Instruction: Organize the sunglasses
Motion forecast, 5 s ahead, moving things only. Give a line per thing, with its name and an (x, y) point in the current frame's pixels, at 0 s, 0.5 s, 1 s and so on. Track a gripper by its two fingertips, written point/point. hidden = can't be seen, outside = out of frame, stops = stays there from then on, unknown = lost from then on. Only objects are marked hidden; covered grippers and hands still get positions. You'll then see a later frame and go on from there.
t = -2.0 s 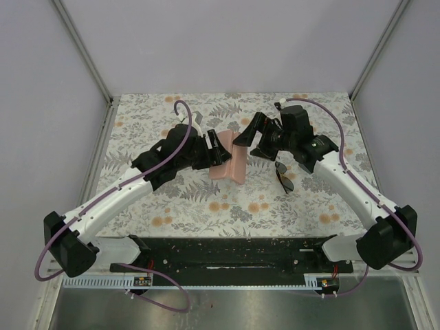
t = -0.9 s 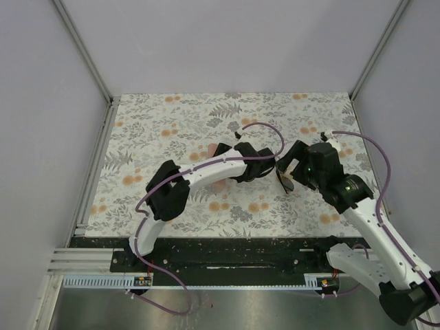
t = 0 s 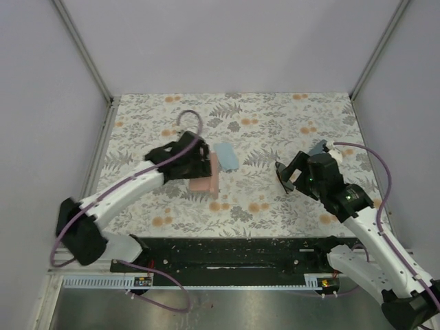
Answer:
pink glasses case: (205, 174) (203, 172) (209, 173) (209, 176) (210, 175) (222, 180) (216, 178) (189, 184) (179, 187) (171, 188) (161, 190)
light blue cleaning cloth: (226, 156) (226, 156) hidden (226, 156) (226, 156) hidden hidden (201, 161) hidden hidden (186, 164)
robot's left gripper: (193, 175)/(211, 173) (189, 168)/(208, 170) (198, 168)/(217, 172) (198, 168)/(222, 169) (207, 172)/(212, 171) (233, 181)/(235, 181) (222, 187)/(224, 187) (197, 190)/(198, 190) (190, 188)/(190, 187) (181, 194)/(181, 194) (169, 187)/(169, 187)
robot's right gripper: (281, 172)/(301, 184) (277, 172)/(296, 183) (276, 171)/(295, 182) (274, 173)/(293, 183) (269, 175)/(288, 184) (270, 176)/(289, 185) (269, 176)/(288, 185) (262, 176)/(280, 184) (228, 160)/(245, 164) (202, 158)/(214, 160) (194, 161)/(205, 162)

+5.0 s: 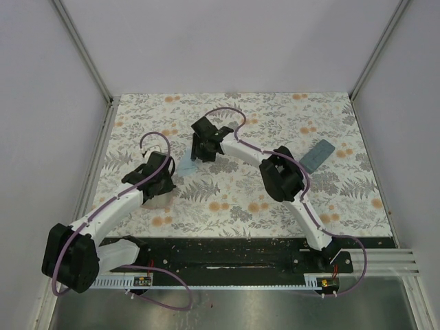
pink glasses case: (160, 190) (161, 189) (162, 185) (160, 182) (159, 181) (164, 181) (188, 178) (202, 178) stops
light blue cleaning cloth: (186, 164) (187, 163) (188, 162) (188, 162) (192, 164) (205, 174) (230, 196) (239, 202) stops
robot's left gripper: (168, 186)/(169, 186) (169, 188)/(169, 188) (172, 183)/(172, 183) (168, 180)/(168, 180) (166, 180)/(166, 180) (172, 181)/(172, 181) (202, 180)/(202, 180) (209, 184)/(216, 186) (219, 181)/(225, 183) (221, 187)/(226, 189) (223, 190)/(228, 192)
robot's right gripper: (193, 160)/(203, 161) (203, 161)/(203, 161) (228, 172)/(228, 172) (198, 149)/(198, 149) (195, 156)/(195, 156) (218, 174)/(218, 174) (245, 200)/(246, 201) (256, 199)/(262, 200) (256, 197)/(262, 198) (255, 195)/(260, 195) (255, 195)/(255, 195)

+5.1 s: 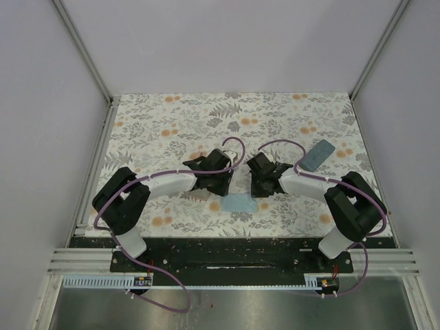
light blue cleaning cloth: (239, 202) (239, 202) (237, 202) (226, 198) (221, 196) (220, 196) (219, 197) (218, 197) (214, 193) (211, 187) (211, 184)
robot's left gripper: (223, 192)/(227, 193) (223, 194)/(224, 195) (222, 194)/(222, 194) (211, 190)/(211, 190) (205, 192)/(205, 192) (204, 192)/(204, 192) (204, 193)/(204, 193) (203, 194)/(203, 194) (198, 193)/(198, 193) (195, 195)/(195, 195) (193, 196)/(195, 195)
robot's right gripper: (255, 195)/(255, 195) (255, 195)/(255, 195) (253, 195)/(253, 195) (236, 175)/(236, 175) (229, 178)/(236, 177) (230, 184)/(236, 183) (230, 187)/(230, 187) (227, 187)/(227, 187) (218, 175)/(218, 175) (215, 168)/(215, 168) (213, 167)/(213, 167)

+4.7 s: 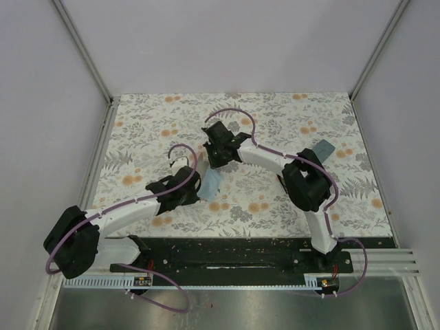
light blue cleaning cloth: (210, 184) (213, 184) (214, 184) (214, 182) (212, 180) (211, 179) (211, 178) (212, 174) (212, 170) (238, 169) (256, 177)
robot's left gripper: (195, 196)/(195, 196) (194, 192)/(198, 192) (196, 191)/(201, 191) (202, 187)/(202, 187) (198, 186)/(198, 186) (195, 187)/(195, 187) (194, 188)/(199, 188) (200, 184)/(200, 184) (196, 182)/(196, 182) (199, 177)/(205, 177) (225, 162)/(234, 165)
robot's right gripper: (212, 166)/(212, 166) (216, 167)/(216, 167) (216, 168)/(216, 168) (218, 170)/(218, 170) (214, 163)/(214, 163) (209, 159)/(209, 159) (209, 162)/(209, 162) (212, 166)/(212, 166) (211, 158)/(211, 158) (247, 163)/(247, 163) (274, 174)/(274, 174)

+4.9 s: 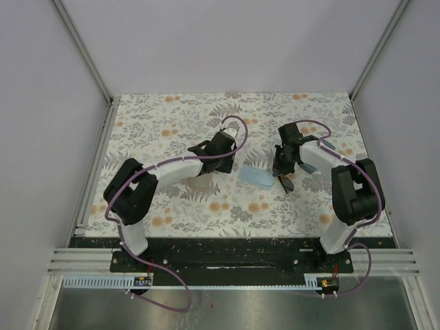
robot's left gripper: (222, 165)/(230, 167) (240, 163)/(249, 167) (246, 164)/(248, 165) (246, 167)/(246, 167) (244, 164)/(244, 164) (239, 166)/(249, 168) (244, 165)/(250, 166) (243, 165)/(247, 166) (243, 167)/(247, 167) (245, 171)/(247, 171) (243, 174)/(243, 174)
robot's right gripper: (274, 175)/(274, 175) (273, 173)/(273, 173) (272, 172)/(272, 172) (271, 172)/(271, 172) (270, 171)/(270, 171) (270, 171)/(270, 171) (269, 169)/(269, 169) stops

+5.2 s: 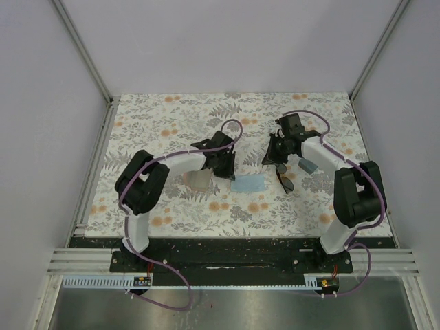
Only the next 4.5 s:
light blue cleaning cloth: (247, 183) (242, 184) (241, 184) (240, 185) (239, 186) (237, 189) (233, 193) stops
robot's left gripper: (234, 179)/(234, 179) (231, 178)/(231, 178) (229, 179)/(229, 179) (229, 180)/(229, 180) (227, 183)/(227, 183) (224, 187)/(224, 187) (220, 192)/(220, 192) (217, 192)/(217, 192) (218, 188)/(218, 188) (217, 188)/(217, 188)
robot's right gripper: (263, 163)/(263, 163) (254, 171)/(261, 172) (251, 177)/(258, 177) (248, 178)/(253, 178) (250, 178)/(250, 178) (247, 183)/(247, 183) (240, 195)/(258, 195) (240, 189)/(256, 188) (238, 189)/(252, 186) (238, 191)/(244, 189)

